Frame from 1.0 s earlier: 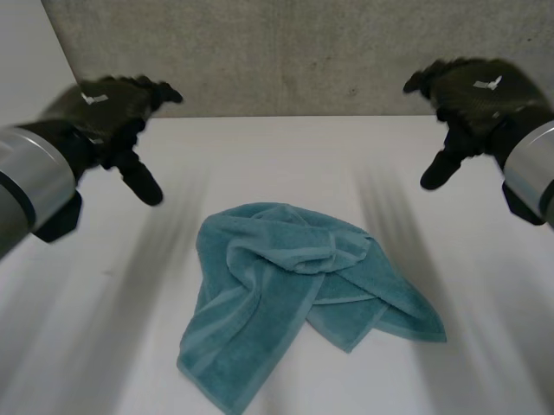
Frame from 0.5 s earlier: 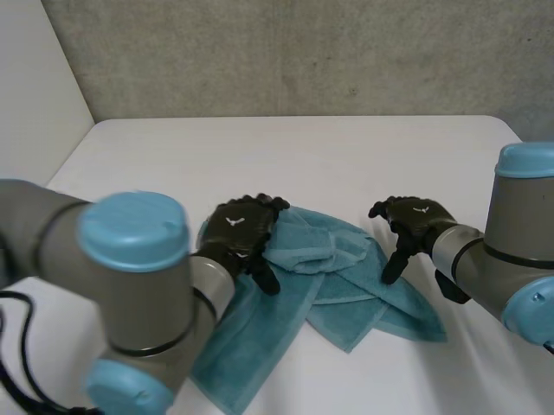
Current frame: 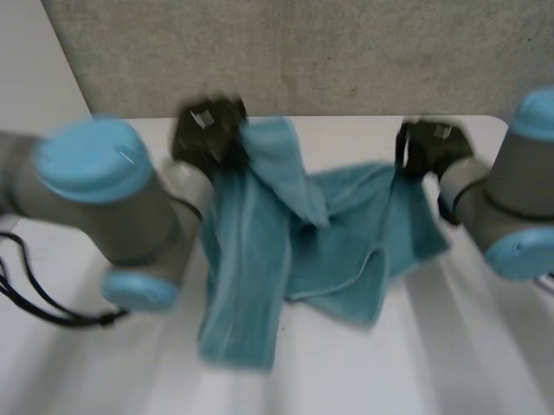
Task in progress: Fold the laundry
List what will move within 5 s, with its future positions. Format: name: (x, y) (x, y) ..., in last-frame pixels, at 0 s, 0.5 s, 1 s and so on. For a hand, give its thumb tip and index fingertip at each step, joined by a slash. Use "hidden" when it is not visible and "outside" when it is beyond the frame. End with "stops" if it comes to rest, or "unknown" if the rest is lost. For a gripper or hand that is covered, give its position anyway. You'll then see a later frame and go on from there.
teal towel: (299, 238) (255, 210) (263, 228) (266, 233) (248, 224) (226, 213) (233, 217) (284, 245) (303, 257) (298, 260) (293, 234)
left robot hand: (241, 163)/(242, 138) (161, 161)/(165, 137) (183, 234)/(194, 169) (186, 267)/(181, 233) (166, 229)/(162, 201) (142, 175)/(144, 143) (134, 171)/(139, 138) (147, 243)/(154, 213) (149, 282)/(161, 229) (136, 265)/(134, 230) (130, 224)/(122, 198)
right robot hand: (409, 178)/(399, 169) (394, 201)/(383, 190) (390, 245)/(381, 235) (390, 257)/(380, 247) (364, 252)/(356, 233) (332, 245)/(325, 216) (340, 239)/(331, 206) (406, 234)/(391, 210) (424, 234)/(411, 215) (421, 246)/(410, 227) (425, 205)/(415, 185)

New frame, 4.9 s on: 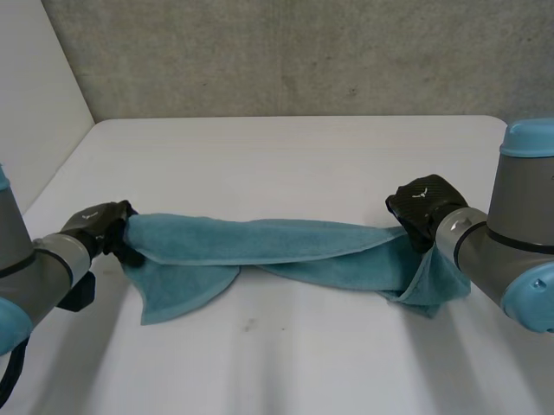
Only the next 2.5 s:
teal towel: (294, 260) (290, 130) (268, 173) (270, 185) (271, 197) (273, 209)
left robot hand: (140, 261)/(130, 233) (88, 74)/(89, 57) (102, 180)/(109, 160) (102, 205)/(107, 186) (102, 229)/(105, 212) (102, 254)/(103, 239)
right robot hand: (419, 250)/(409, 230) (450, 23)/(441, 4) (435, 185)/(427, 167) (450, 203)/(441, 186) (464, 221)/(456, 204) (478, 239)/(471, 223)

